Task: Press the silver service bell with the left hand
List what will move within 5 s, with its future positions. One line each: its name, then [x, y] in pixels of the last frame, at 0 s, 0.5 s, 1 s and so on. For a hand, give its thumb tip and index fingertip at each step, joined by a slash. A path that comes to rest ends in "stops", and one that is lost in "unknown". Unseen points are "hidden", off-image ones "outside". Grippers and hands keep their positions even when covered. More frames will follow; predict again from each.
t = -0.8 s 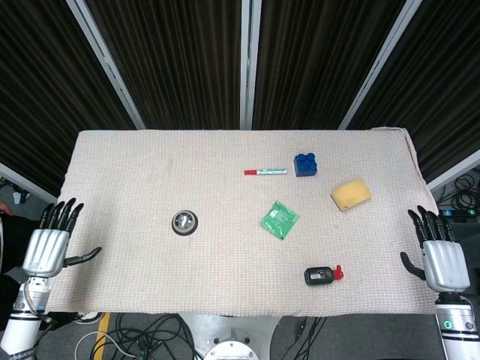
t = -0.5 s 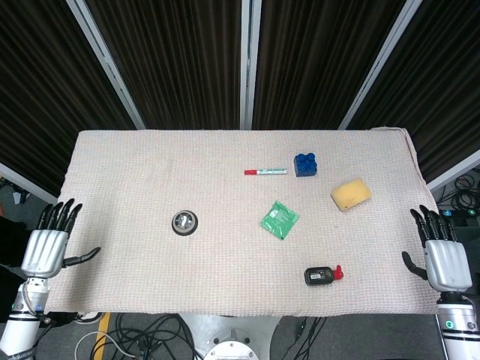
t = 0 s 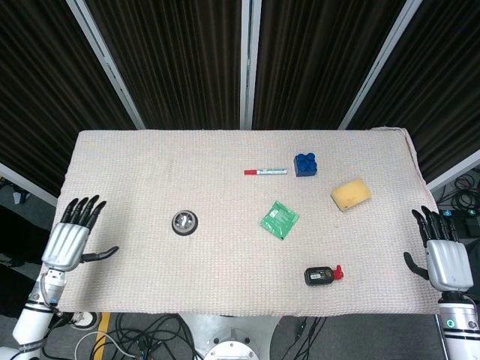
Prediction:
left robot hand: [118, 247]/[105, 202] [173, 265]/[173, 221] [193, 263]/[197, 223] [196, 260]/[199, 221] [195, 259]/[196, 220] [195, 256]/[195, 218] [196, 255]/[197, 218] [198, 256]/[201, 218] stops

